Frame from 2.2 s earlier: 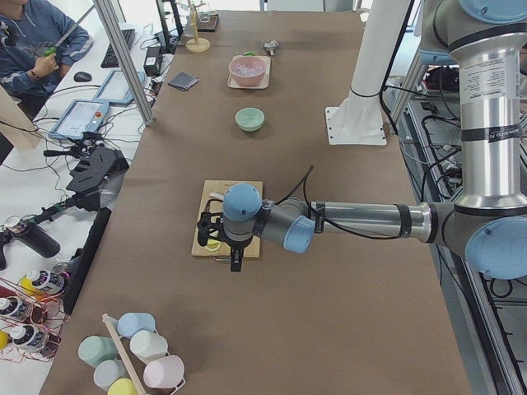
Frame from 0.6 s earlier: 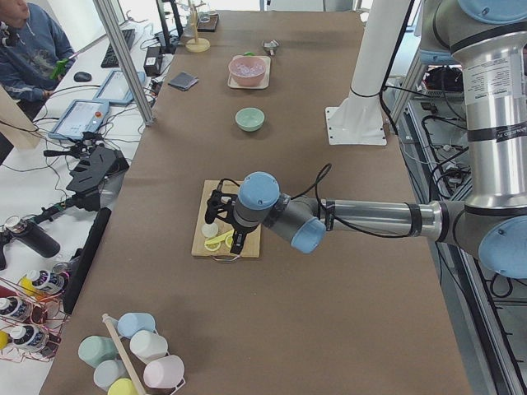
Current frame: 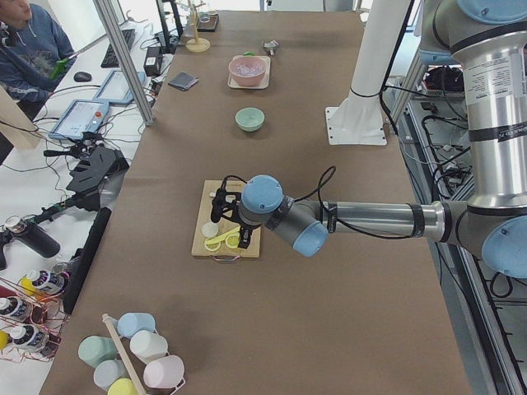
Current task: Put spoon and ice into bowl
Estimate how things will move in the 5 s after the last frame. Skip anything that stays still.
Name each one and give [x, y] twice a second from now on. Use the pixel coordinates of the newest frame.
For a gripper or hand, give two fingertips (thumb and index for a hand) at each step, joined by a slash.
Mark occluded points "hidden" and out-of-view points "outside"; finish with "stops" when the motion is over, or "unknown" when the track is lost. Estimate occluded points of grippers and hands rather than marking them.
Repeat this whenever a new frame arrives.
white spoon: [227, 199] [227, 199] [227, 199] [227, 199] [227, 199] [228, 192] [228, 185] [228, 177] [242, 138] [250, 111] [248, 114]
robot's left gripper: [242, 239]/[248, 211] [232, 225]/[239, 200] [226, 212]/[234, 194] [220, 203]/[228, 189] [219, 202]/[228, 189] [221, 203]/[227, 193] [222, 201]/[225, 197] [223, 179]/[225, 176] [239, 130]/[240, 127] [251, 110]/[251, 107] [251, 109]/[252, 106]
robot's right gripper: [269, 6]/[268, 3] [267, 10]/[266, 7] [261, 21]/[260, 19] [254, 34]/[254, 31] [253, 39]/[254, 36] [254, 40]/[254, 37] [254, 41]/[254, 38] [254, 40]/[254, 38] [251, 46]/[251, 43] [250, 54]/[251, 50] [250, 54]/[251, 51]

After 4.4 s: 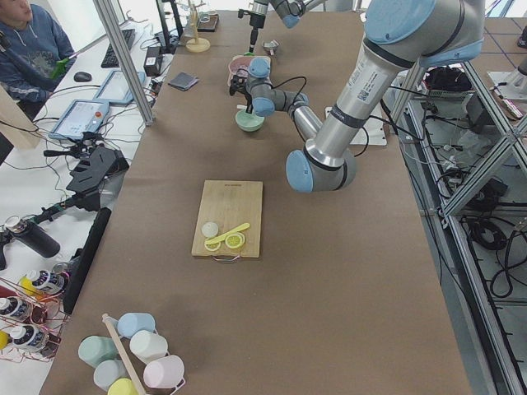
robot's left gripper: [249, 111]/[250, 108] [251, 109]/[252, 106] [248, 110]/[251, 103] [243, 110]/[248, 94] [242, 111]/[247, 95] [241, 111]/[246, 95] stops
robot's right gripper: [250, 52]/[251, 49] [250, 54]/[251, 51] [251, 57]/[252, 53] [250, 63]/[251, 59] [245, 68]/[247, 64] [245, 69]/[247, 65] [245, 70]/[247, 66] [245, 71]/[246, 68] [244, 70]/[245, 69] [243, 68]/[244, 66] [243, 61]/[244, 60]

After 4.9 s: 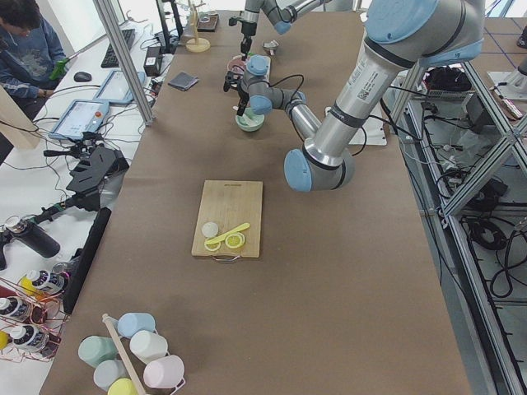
clear ice cube: [244, 58] [245, 75] [247, 92] [248, 103] [250, 111] [251, 119] stops
human hand on the left: outside outside [31, 65]/[37, 69] [33, 63]/[39, 68] [36, 60]/[42, 65] [38, 58]/[46, 63] [43, 58]/[50, 63] [47, 58]/[54, 63] outside outside outside
human hand on the right: outside outside [56, 77]/[54, 84] [54, 78]/[51, 85] [51, 79]/[47, 88] [48, 81]/[43, 90] [47, 79]/[40, 87] [46, 78]/[37, 85] outside outside outside
robot's left gripper: [239, 114]/[244, 98] [229, 124]/[236, 108] [213, 152]/[224, 134] [211, 158]/[222, 140] [206, 164]/[217, 145] [195, 202]/[208, 181] [208, 254]/[222, 229] [229, 273]/[242, 247] [226, 277]/[240, 251] [221, 274]/[235, 249] [208, 265]/[224, 241]
robot's right gripper: [243, 61]/[244, 61] [243, 69]/[244, 68] [244, 90]/[246, 89] [245, 103]/[250, 100] [245, 86]/[252, 81] [240, 50]/[243, 44] [248, 23]/[247, 17] [260, 11]/[258, 5] stops

